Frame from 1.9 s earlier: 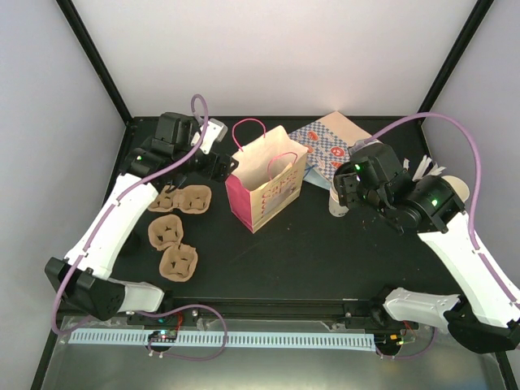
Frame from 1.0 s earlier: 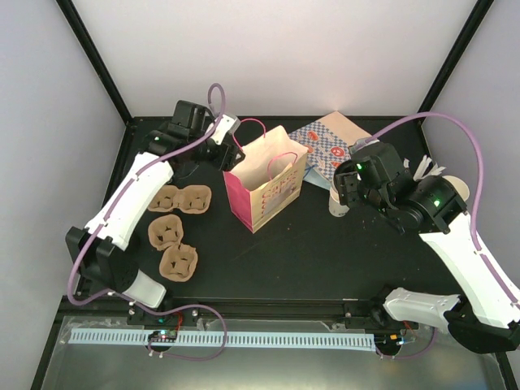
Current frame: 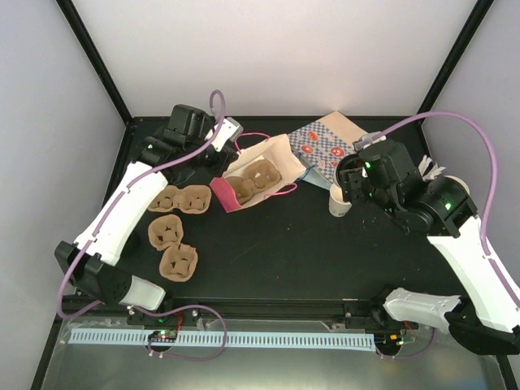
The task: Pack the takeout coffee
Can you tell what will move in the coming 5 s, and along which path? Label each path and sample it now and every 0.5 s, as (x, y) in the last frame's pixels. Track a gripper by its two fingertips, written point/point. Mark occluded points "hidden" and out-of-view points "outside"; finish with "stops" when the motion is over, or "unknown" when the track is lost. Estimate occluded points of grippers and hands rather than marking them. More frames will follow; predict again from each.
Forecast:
cream and pink paper bag: (258, 173) (260, 177) (259, 179) (258, 179) (260, 181) (259, 183) (261, 189) (264, 195) (266, 200) (269, 201) (271, 203)
white coffee cup with black lid: (348, 171) (349, 171) (349, 171) (349, 171) (347, 172) (336, 175) (319, 184) (301, 196) (294, 202) (294, 196) (291, 206)
brown pulp cup carrier: (252, 182) (255, 188) (253, 189) (253, 189) (255, 192) (253, 191) (255, 195) (258, 199) (260, 198) (263, 205) (264, 206)
robot's left gripper: (237, 157)/(237, 157) (237, 162)/(237, 162) (236, 163)/(236, 163) (236, 163)/(237, 163) (237, 163)/(237, 163) (238, 166)/(238, 167) (241, 172)/(241, 172) (243, 177)/(243, 177) (248, 180)/(248, 181) stops
robot's right gripper: (343, 176)/(372, 170) (346, 176)/(375, 170) (345, 176)/(374, 170) (345, 176)/(374, 169) (345, 177)/(373, 170) (337, 182)/(363, 172) (313, 184)/(335, 170) (300, 197)/(319, 183) (298, 209)/(317, 193) (295, 201)/(315, 185) (292, 216)/(310, 199)

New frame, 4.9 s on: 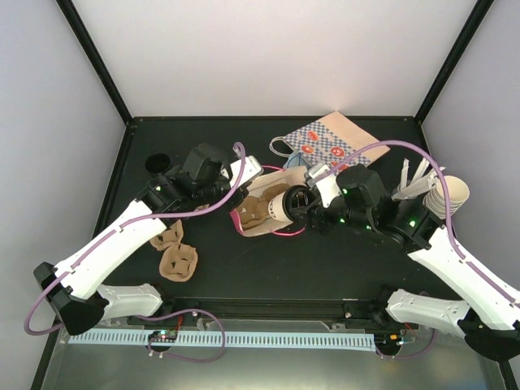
cream and pink paper bag: (271, 202) (271, 214) (272, 227) (274, 234) (275, 232) (277, 231) (277, 235) (274, 244) (274, 250) stops
white coffee cup with black lid: (292, 204) (285, 223) (278, 241) (273, 251) (271, 248) (268, 245) (266, 244) (264, 246) stops
brown pulp cup carrier: (263, 205) (268, 213) (273, 222) (276, 226) (277, 226) (278, 225) (278, 228) (278, 235) stops
robot's left gripper: (250, 182)/(250, 182) (254, 191)/(254, 191) (255, 208)/(255, 208) (255, 215)/(255, 215) (254, 215)/(254, 215) (254, 214)/(254, 214) (256, 220)/(256, 220) (259, 225)/(259, 225) (258, 226)/(258, 226) (256, 230)/(256, 230) (257, 232)/(257, 232)
robot's right gripper: (292, 212)/(311, 195) (286, 241)/(302, 221) (281, 257)/(296, 233) (275, 269)/(286, 243) (273, 254)/(285, 229) (269, 259)/(276, 233) (268, 269)/(271, 243) (269, 266)/(271, 241) (266, 270)/(268, 244) (263, 266)/(265, 242) (264, 265)/(267, 241)

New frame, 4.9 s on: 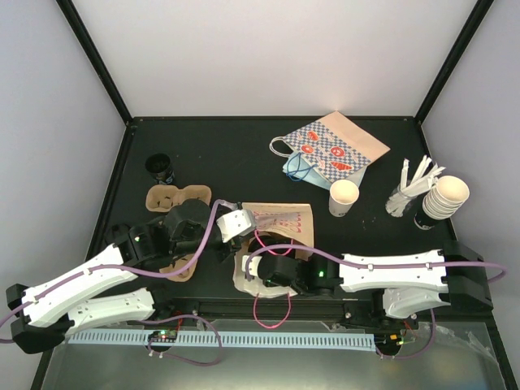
robot's left gripper: (257, 232)/(257, 232) (257, 232)/(257, 232) (257, 233)/(257, 233) (258, 234)/(258, 234) (259, 236)/(259, 236) (260, 236)/(260, 236) (262, 237)/(262, 237) (263, 237)/(263, 237) (259, 238)/(259, 238) stops
robot's right gripper: (264, 264)/(266, 241) (265, 263)/(267, 240) (267, 263)/(269, 240) (268, 261)/(271, 237) (265, 256)/(267, 232) (262, 255)/(263, 232) (266, 254)/(265, 231) stops

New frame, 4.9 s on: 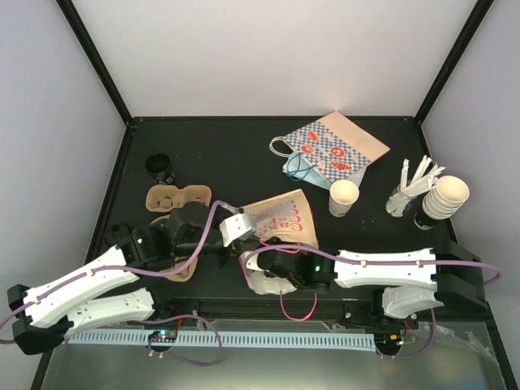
robot's left gripper: (261, 242)/(261, 242) (266, 238)/(266, 238) (267, 226)/(267, 226) (269, 212)/(269, 212) (273, 203)/(273, 203) (270, 203)/(270, 203) (267, 205)/(268, 205) (265, 208)/(265, 208) stops
robot's right gripper: (265, 253)/(265, 230) (269, 259)/(269, 235) (273, 266)/(272, 241) (274, 272)/(272, 246) (271, 269)/(270, 244) (267, 269)/(266, 245) (262, 269)/(262, 245) (262, 273)/(262, 248) (262, 270)/(261, 245) (260, 268)/(261, 244) (258, 271)/(259, 247)

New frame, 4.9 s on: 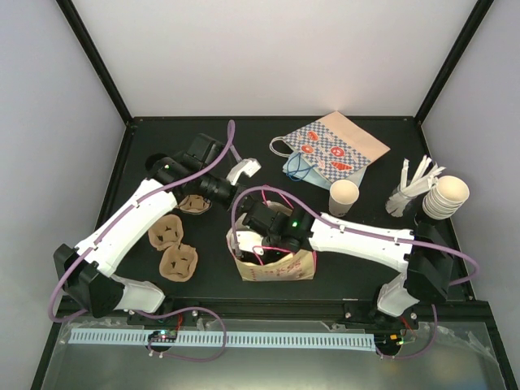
cream and pink paper bag: (272, 244) (275, 246) (279, 249) (274, 251) (274, 249) (270, 233) (266, 218) (265, 211) (265, 206) stops
white coffee cup with black lid: hidden hidden hidden (258, 259) (259, 258) (256, 244) (251, 231) (248, 223) (245, 218) stops
brown pulp cup carrier: hidden hidden hidden hidden hidden (266, 227) hidden hidden (262, 213) stops
robot's left gripper: (262, 208)/(262, 208) (261, 207)/(261, 207) (260, 208)/(260, 208) (258, 206)/(258, 207) (254, 205)/(254, 205) (254, 206)/(254, 206) (252, 205)/(252, 205) (247, 195)/(247, 196) (241, 188)/(248, 198) (222, 165)/(242, 181) (241, 171)/(244, 175)
robot's right gripper: (258, 271)/(259, 247) (258, 271)/(259, 247) (268, 278)/(269, 245) (265, 271)/(267, 235) (264, 256)/(271, 218) (254, 241)/(268, 205) (261, 217)/(288, 189) (297, 198)/(330, 183) (299, 210)/(328, 197) (304, 201)/(336, 189) (303, 201)/(335, 187)

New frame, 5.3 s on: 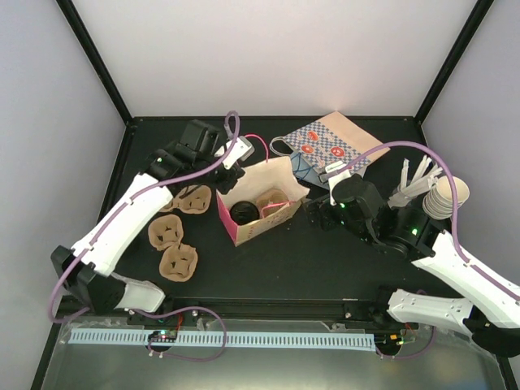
cream and pink paper bag: (262, 201) (272, 226) (271, 229) (260, 218) (259, 221) (253, 202) (248, 183) (242, 165) stops
white coffee cup with black lid: (245, 215) (253, 231) (252, 232) hidden hidden hidden hidden hidden hidden hidden hidden
brown pulp cup carrier: (261, 208) (273, 225) (271, 226) (261, 209) (262, 214) hidden hidden hidden hidden hidden hidden
robot's left gripper: (243, 173)/(243, 174) (253, 203)/(253, 204) (252, 200)/(252, 201) (249, 197)/(250, 198) (249, 203)/(249, 203) (240, 157)/(241, 157) (226, 143)/(236, 147) (190, 141)/(221, 152) (173, 198)/(203, 198) (180, 217)/(209, 213) (180, 212)/(209, 211)
robot's right gripper: (303, 201)/(336, 187) (303, 212)/(333, 196) (294, 245)/(318, 226) (293, 250)/(317, 234) (293, 242)/(322, 226) (319, 207)/(354, 196) (324, 211)/(361, 202) (326, 207)/(361, 204) (325, 189)/(352, 189) (332, 187)/(348, 188) (331, 193)/(338, 193)

